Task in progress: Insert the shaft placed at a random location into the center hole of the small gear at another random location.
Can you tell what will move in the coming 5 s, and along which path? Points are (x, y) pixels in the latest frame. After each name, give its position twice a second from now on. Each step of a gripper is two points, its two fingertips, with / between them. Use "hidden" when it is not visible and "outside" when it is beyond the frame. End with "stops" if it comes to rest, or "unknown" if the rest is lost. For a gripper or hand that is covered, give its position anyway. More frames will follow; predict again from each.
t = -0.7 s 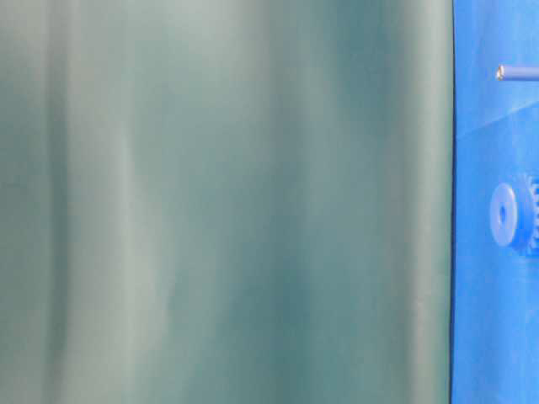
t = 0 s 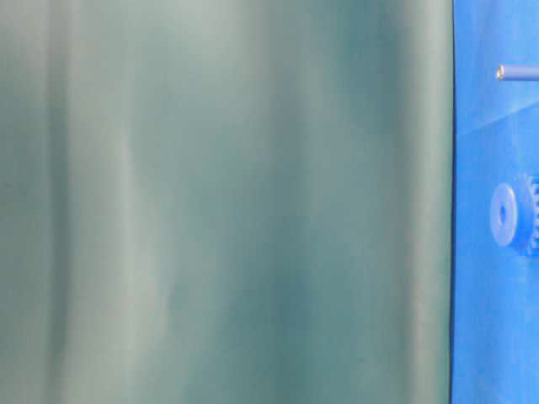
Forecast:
light blue shaft with metal tip: (529, 73) (529, 73) (529, 73) (529, 73) (523, 74) (492, 81) (452, 87) (437, 189) (454, 206) (477, 217) (505, 215)
black robot gripper: outside outside (495, 75)/(464, 71) (516, 78)/(487, 76) (504, 84)/(494, 86) (468, 92)/(461, 92) (428, 99)/(422, 99) (416, 200)/(411, 200) (432, 218)/(427, 217) (453, 230)/(449, 228) (484, 229)/(478, 227)

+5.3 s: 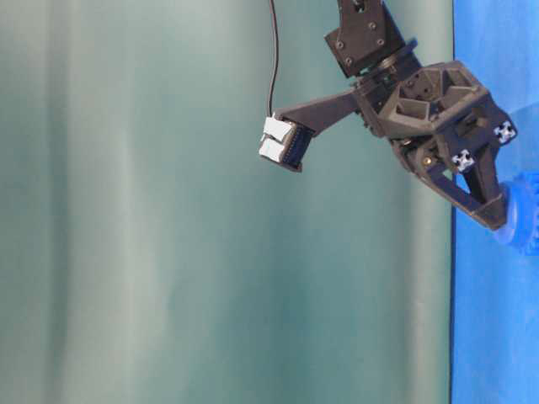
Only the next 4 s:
black robot gripper: (499, 227)/(494, 225) (512, 231)/(487, 220) (518, 234)/(478, 216) (419, 233)/(403, 220) (371, 212)/(366, 211) (365, 144)/(359, 144) (344, 81)/(331, 85) stops

